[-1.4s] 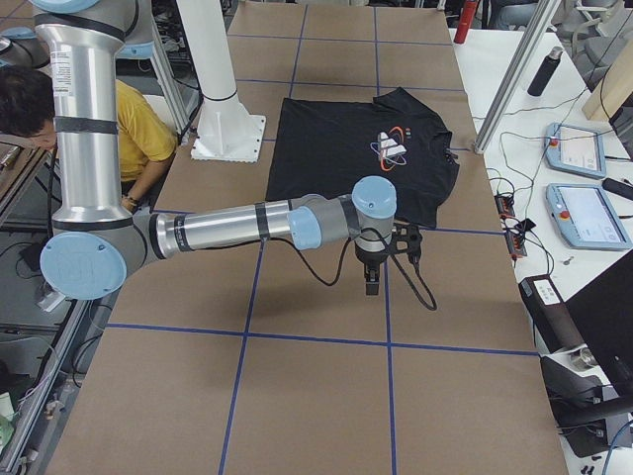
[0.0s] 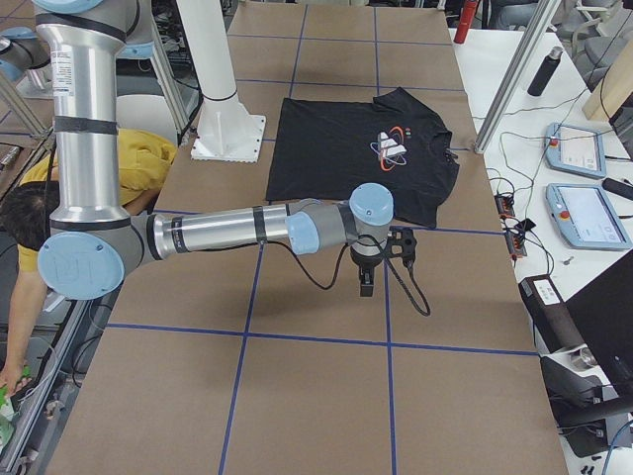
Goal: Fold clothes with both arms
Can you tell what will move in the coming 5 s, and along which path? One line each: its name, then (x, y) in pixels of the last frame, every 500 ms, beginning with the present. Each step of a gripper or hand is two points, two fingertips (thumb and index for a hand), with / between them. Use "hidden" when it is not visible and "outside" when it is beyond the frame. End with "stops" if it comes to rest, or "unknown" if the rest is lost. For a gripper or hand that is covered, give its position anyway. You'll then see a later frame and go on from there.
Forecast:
green-handled reacher tool: (2, 400) hidden hidden hidden hidden (5, 390) (27, 402) (51, 412) (59, 403) (49, 377) (36, 348)
hand on the left: (12, 394)/(2, 398) (13, 379)/(2, 386) (14, 364)/(3, 373) (15, 348)/(3, 361) (16, 352)/(2, 364) (9, 357)/(17, 367) (26, 361)/(39, 369) (46, 363)/(58, 370) (52, 363)/(65, 369) (47, 336)/(61, 343) (40, 301)/(53, 310)
robot's right gripper: (365, 260)/(366, 291) (378, 247)/(384, 276) (414, 217)/(417, 241) (437, 205)/(439, 224) (438, 211)/(440, 224) (436, 214)/(438, 226) (435, 218)/(437, 228) (435, 220)/(436, 230) (434, 220)/(436, 230) (434, 222)/(435, 229) (434, 226)/(434, 226)

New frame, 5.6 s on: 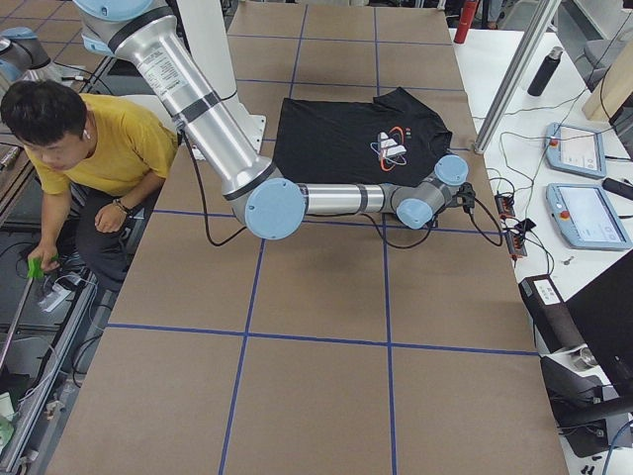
green-handled reacher tool: (19, 313) (38, 218) (57, 131) (67, 120) (67, 132) (96, 169) (128, 209) stops
pink and grey plush toys: hidden hidden (18, 250) (24, 240) (68, 213) (94, 181) (118, 148) (111, 141) (102, 134) (94, 127) (98, 129)
hand on the left: (31, 259)/(44, 270) (43, 191)/(53, 202) (54, 127)/(62, 139) (63, 117)/(71, 128) (65, 127)/(73, 138) (87, 152)/(94, 163) (112, 178)/(116, 191) (99, 163)/(104, 176) (85, 147)/(92, 160) (72, 131)/(79, 145) (72, 137)/(86, 148)
hand on the right: (96, 219)/(99, 231) (71, 214)/(74, 236) (48, 210)/(51, 240) (39, 224)/(51, 240) (86, 207)/(96, 221) (113, 179)/(118, 194) (137, 151)/(136, 166) (131, 147)/(127, 160) (125, 143)/(117, 154) (119, 140)/(107, 149) (122, 136)/(110, 147)
robot's left gripper: outside outside outside outside outside outside (400, 0)/(394, 7) (409, 39)/(404, 45) (409, 66)/(404, 73) (404, 76)/(402, 82) (399, 85)/(398, 90)
robot's right gripper: (426, 219)/(426, 219) (418, 213)/(418, 213) (414, 171)/(414, 171) (405, 150)/(405, 150) (403, 152)/(403, 153) (405, 139)/(402, 156) (387, 146)/(383, 168) (371, 149)/(367, 172) (367, 150)/(363, 174) stops

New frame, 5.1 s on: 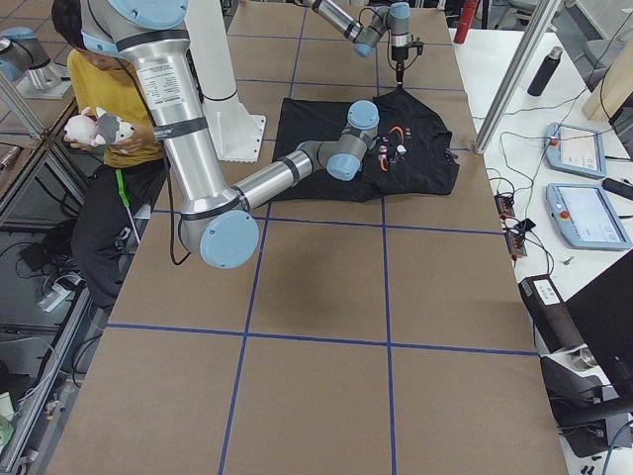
pink and grey plush toys: (99, 130) (104, 135) (108, 141) (107, 141) (107, 142) (107, 143) (108, 143) (110, 140) (112, 136) (109, 134) (106, 132)
hand on the right: (123, 136)/(111, 146) (128, 137)/(117, 148) (133, 138)/(123, 149) (133, 139)/(124, 150) (133, 140)/(125, 151) (134, 144)/(125, 154) (136, 146)/(126, 156) (138, 145)/(127, 155) (140, 144)/(128, 154) (138, 143)/(125, 153) (135, 142)/(122, 152)
robot's left gripper: (399, 86)/(398, 90) (398, 89)/(398, 90) (404, 84)/(404, 84) (410, 91)/(410, 91) (413, 106)/(413, 106) (408, 108)/(410, 111) (386, 94)/(389, 95) (354, 80)/(356, 80) (341, 73)/(343, 75) stops
robot's right gripper: (365, 153)/(361, 176) (365, 152)/(361, 175) (364, 151)/(360, 174) (363, 154)/(359, 177) (362, 159)/(358, 181) (363, 157)/(359, 180) (356, 152)/(349, 174) (320, 166)/(307, 186) (293, 179)/(277, 196) (272, 185)/(258, 201) (271, 189)/(259, 202)

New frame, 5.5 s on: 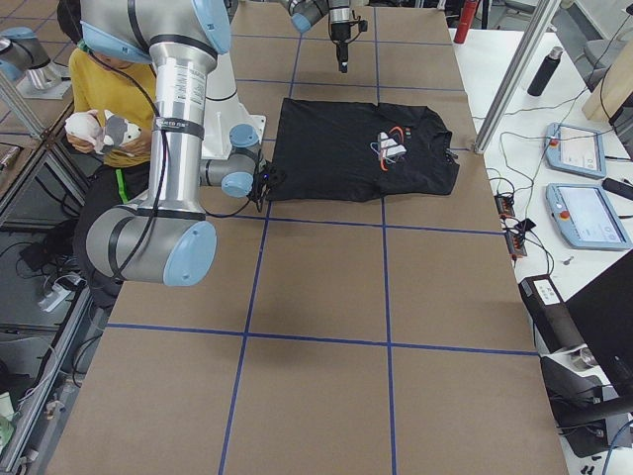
pink and grey plush toys: (104, 131) (104, 132) (105, 133) (106, 134) (107, 134) (109, 134) (110, 133) (112, 132) (115, 125) (118, 121) (122, 124)
hand on the left: (73, 138)/(89, 150) (71, 132)/(87, 149) (70, 127)/(85, 147) (70, 126)/(86, 146) (71, 126)/(86, 146) (71, 126)/(87, 146) (75, 123)/(88, 144) (78, 122)/(90, 141) (84, 123)/(96, 138) (90, 123)/(101, 135) (94, 121)/(104, 134)
robot's left gripper: (341, 73)/(344, 74) (341, 73)/(343, 74) (342, 72)/(344, 74) (342, 72)/(345, 74) (343, 73)/(346, 75) (319, 79)/(321, 82) (297, 82)/(300, 86) (288, 93)/(291, 97) (280, 98)/(283, 102) stops
robot's right gripper: (270, 190)/(261, 202) (270, 191)/(261, 201) (269, 193)/(262, 201) (267, 196)/(264, 199) (265, 195)/(265, 195) (262, 192)/(262, 192) (258, 193)/(257, 193) (255, 191)/(255, 191) stops

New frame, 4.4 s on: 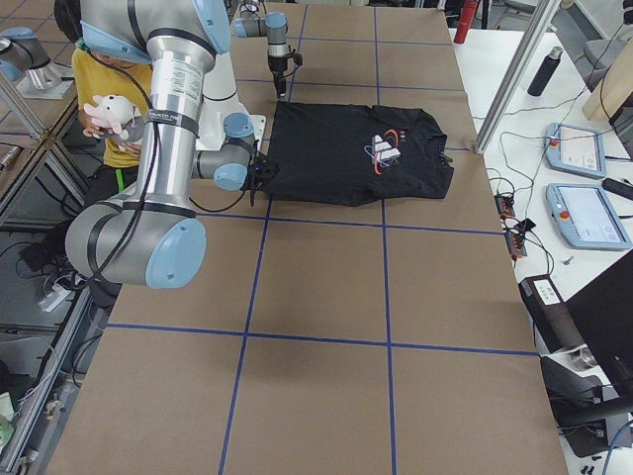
black printed T-shirt: (356, 153) (356, 153) (356, 153) (359, 152) (362, 151) (368, 151) (378, 152) (388, 152) (395, 153) stops
pink and grey plush toys: (117, 120) (121, 123) (126, 126) (125, 133) (125, 140) (117, 141) (112, 138) (108, 136) (105, 134) (105, 136) (109, 137)
hand on the left: (89, 124)/(100, 136) (93, 122)/(104, 134) (97, 120)/(107, 133) (97, 127)/(106, 141) (97, 133)/(105, 150) (90, 144)/(104, 160) (87, 143)/(101, 159) (83, 142)/(99, 157) (82, 141)/(96, 155) (85, 139)/(93, 153) (87, 133)/(91, 145)
hand on the right: (136, 139)/(121, 144) (141, 140)/(127, 148) (145, 142)/(134, 152) (146, 146)/(135, 156) (148, 150)/(136, 160) (143, 146)/(132, 160) (141, 143)/(130, 157) (140, 141)/(128, 154) (138, 141)/(126, 154) (137, 146)/(126, 160) (138, 149)/(127, 163)
robot's left gripper: (279, 99)/(282, 103) (279, 101)/(281, 104) (280, 102)/(280, 102) (278, 93)/(278, 93) (302, 76)/(302, 76) (334, 71)/(334, 71) (359, 73)/(359, 73) (374, 77)/(374, 77) (384, 80)/(384, 80) (395, 87)/(395, 87) (399, 93)/(400, 93)
robot's right gripper: (255, 189)/(255, 189) (255, 189)/(254, 189) (254, 189)/(254, 189) (255, 180)/(255, 180) (275, 161)/(275, 161) (314, 146)/(314, 147) (360, 154)/(360, 154) (394, 160)/(394, 160) (406, 167)/(406, 167) (415, 178)/(415, 179) (421, 185)/(421, 185)

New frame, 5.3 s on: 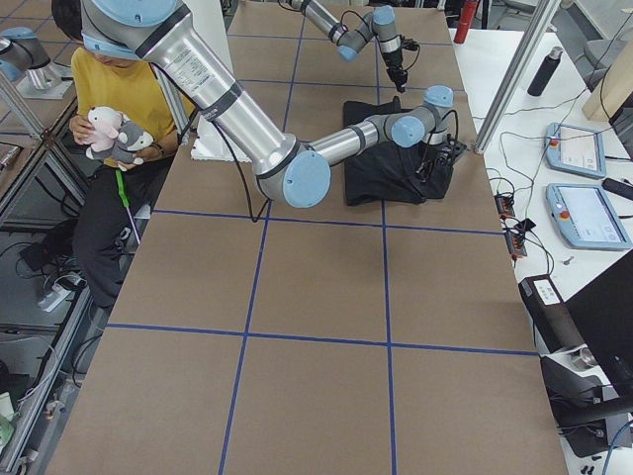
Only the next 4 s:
pink and grey plush toys: (117, 137) (116, 137) (116, 138) (116, 139) (113, 141) (111, 144) (109, 146) stops
hand on the left: (87, 124)/(89, 136) (87, 127)/(89, 140) (87, 131)/(89, 145) (87, 134)/(89, 148) stops
hand on the right: (141, 149)/(130, 162) (143, 149)/(131, 162) (144, 149)/(132, 161) (144, 148)/(133, 160) (143, 156)/(137, 169) (142, 164)/(142, 178) (138, 160)/(139, 175) (131, 148)/(130, 162) (124, 135)/(120, 149)
robot's right gripper: (426, 180)/(422, 184) (410, 173)/(399, 183) (373, 181)/(360, 192) (362, 189)/(350, 200) (359, 189)/(347, 201) (352, 191)/(341, 202) stops

